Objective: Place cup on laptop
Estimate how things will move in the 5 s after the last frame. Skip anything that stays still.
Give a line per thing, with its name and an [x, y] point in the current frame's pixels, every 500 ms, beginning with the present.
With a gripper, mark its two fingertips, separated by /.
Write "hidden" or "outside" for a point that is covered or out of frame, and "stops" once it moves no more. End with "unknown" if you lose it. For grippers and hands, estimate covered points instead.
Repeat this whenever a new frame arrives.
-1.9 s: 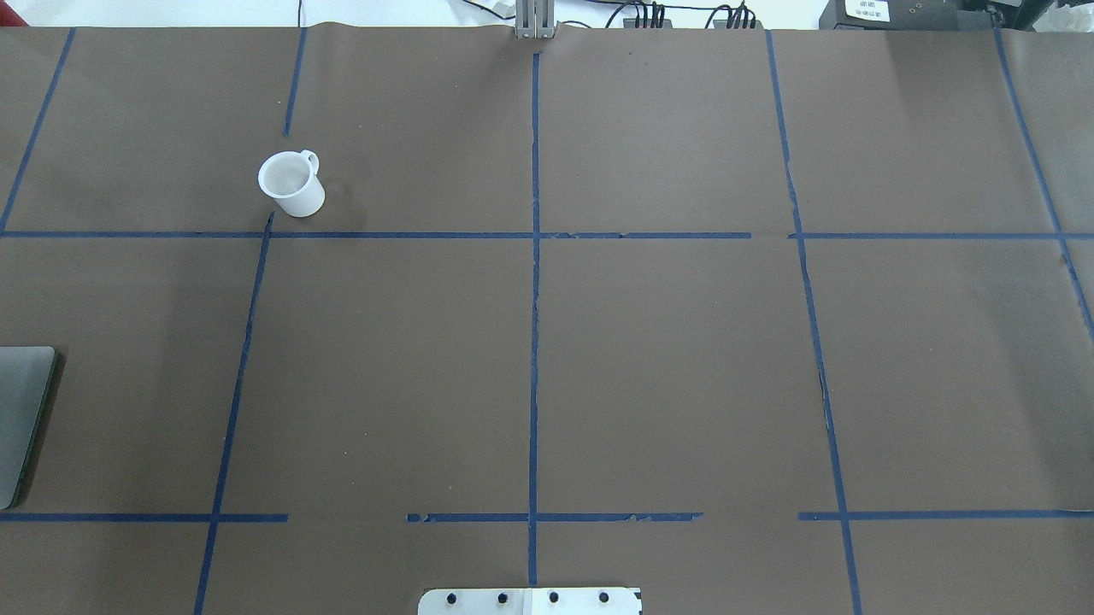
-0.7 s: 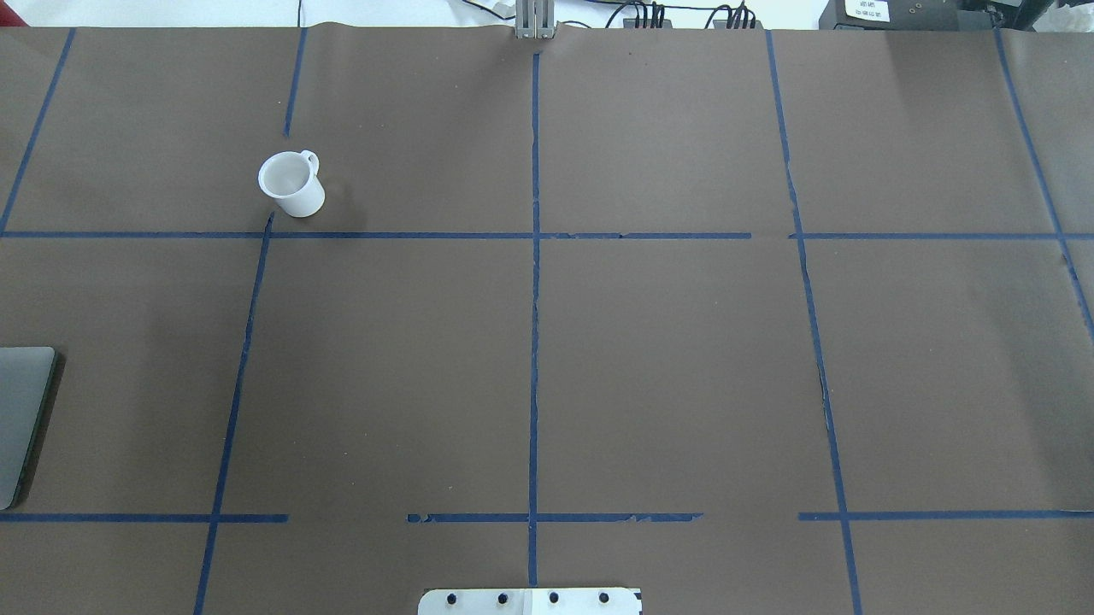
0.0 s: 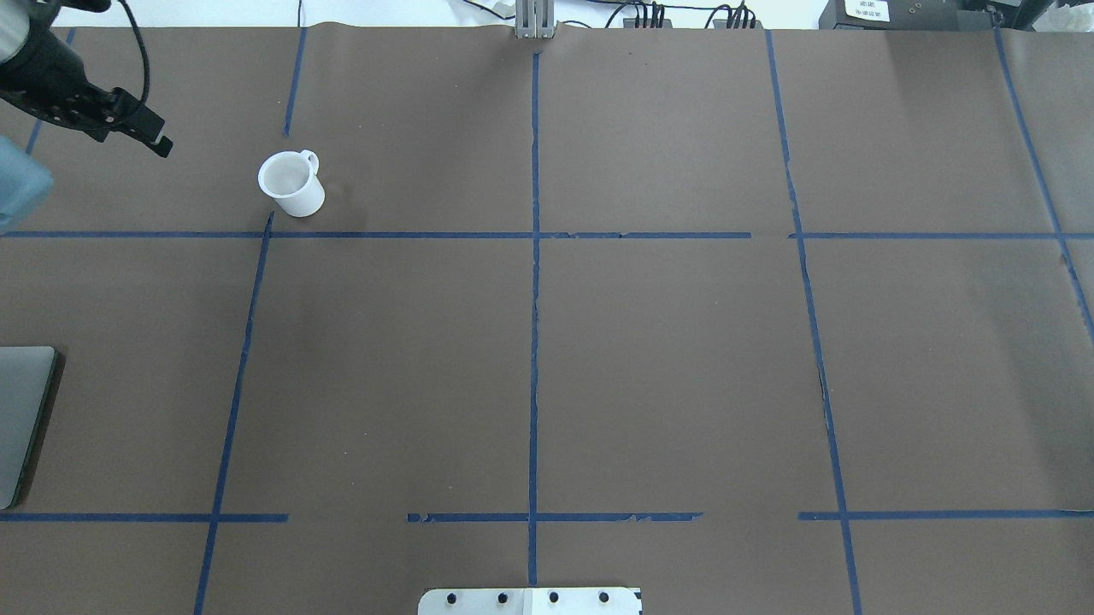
white cup with handle: [292, 183] [292, 183] [292, 183] [292, 183] [292, 183] [283, 172] [271, 158] hidden hidden hidden hidden
black robot gripper: [166, 152]/[101, 138] [256, 122]/[191, 109] [312, 138]/[252, 129] [333, 155]/[278, 146] [333, 172]/[289, 162] [317, 159]/[286, 151] [298, 140]/[281, 135] outside outside outside outside

